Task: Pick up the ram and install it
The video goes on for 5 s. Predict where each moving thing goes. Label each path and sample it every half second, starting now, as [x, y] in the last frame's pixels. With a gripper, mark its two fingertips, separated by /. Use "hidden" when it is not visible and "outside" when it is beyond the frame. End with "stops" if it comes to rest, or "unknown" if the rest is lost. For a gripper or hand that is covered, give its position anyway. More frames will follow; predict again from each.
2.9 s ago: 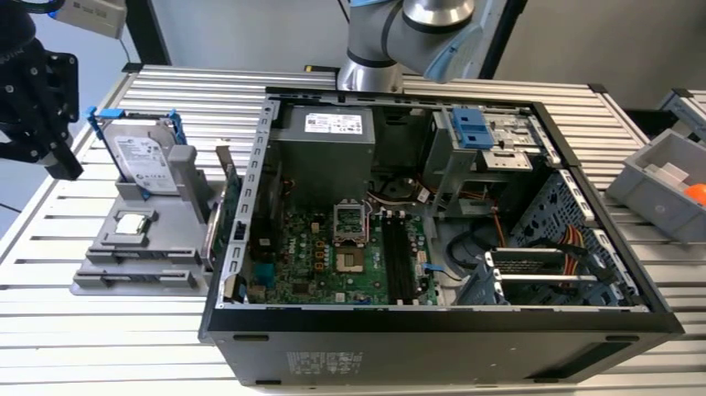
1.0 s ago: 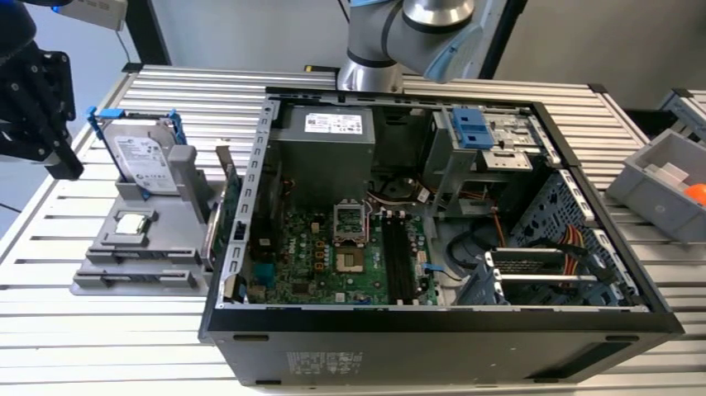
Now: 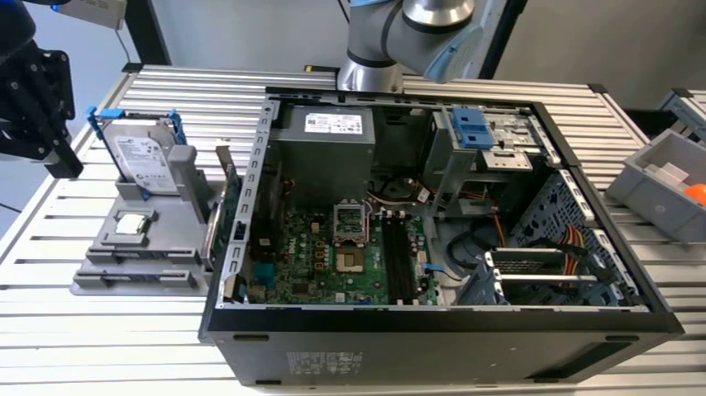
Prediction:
gripper: [70, 173]/[70, 173] [82, 133]/[41, 197] [82, 133]/[41, 197] [82, 133]/[41, 197] [82, 133]/[41, 197] [83, 131]/[44, 196] [85, 127]/[49, 193] [86, 130]/[49, 195] [87, 132]/[51, 198] stops

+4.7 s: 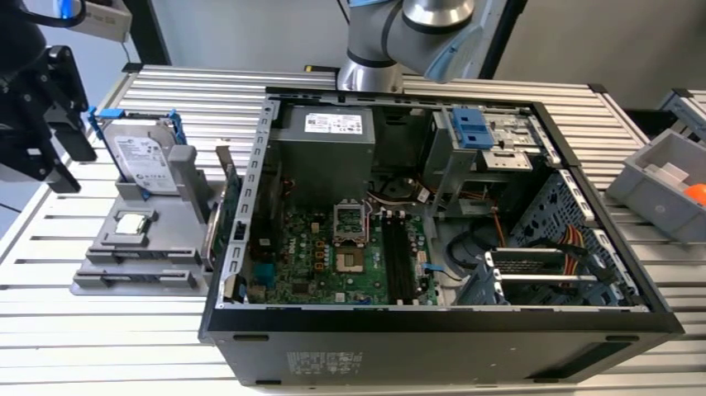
gripper: [88, 135]/[53, 200] [90, 137]/[55, 203] [91, 140]/[57, 205] [93, 143]/[59, 208] [94, 146]/[61, 211] [96, 148]/[63, 213] [96, 149]/[63, 214] [96, 150]/[63, 214] stops

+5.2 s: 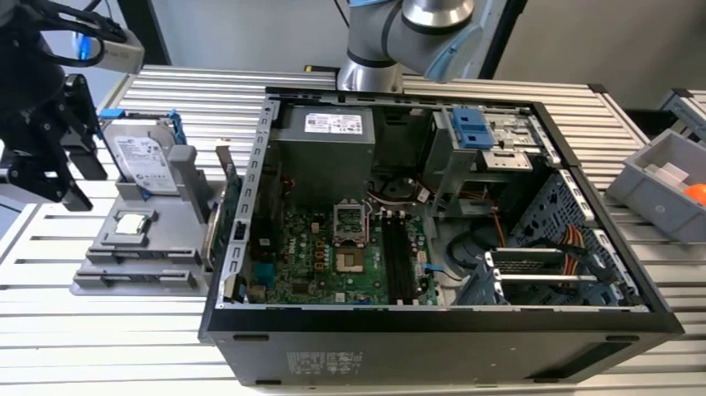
gripper: [99, 155]/[67, 219] [100, 156]/[68, 221] [101, 158]/[69, 223] [102, 161]/[71, 225] [103, 163]/[72, 227] [104, 165]/[73, 229] [105, 168]/[75, 232] [106, 171]/[76, 235] [108, 174]/[77, 237] [109, 177]/[79, 240] [110, 181]/[80, 243]

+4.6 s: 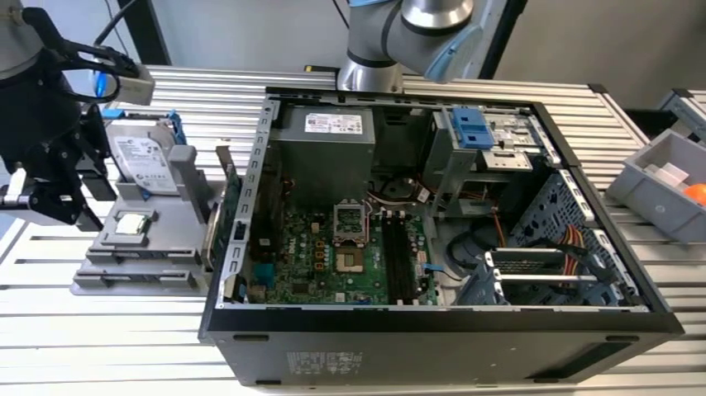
gripper: [109, 178]/[79, 241] [110, 181]/[80, 244] [111, 184]/[81, 247] [112, 187]/[83, 249] [114, 189]/[84, 251] [114, 192]/[85, 254] [115, 195]/[87, 256] [117, 199]/[88, 260] [118, 203]/[90, 264] [120, 207]/[91, 268] [121, 211]/[93, 272]

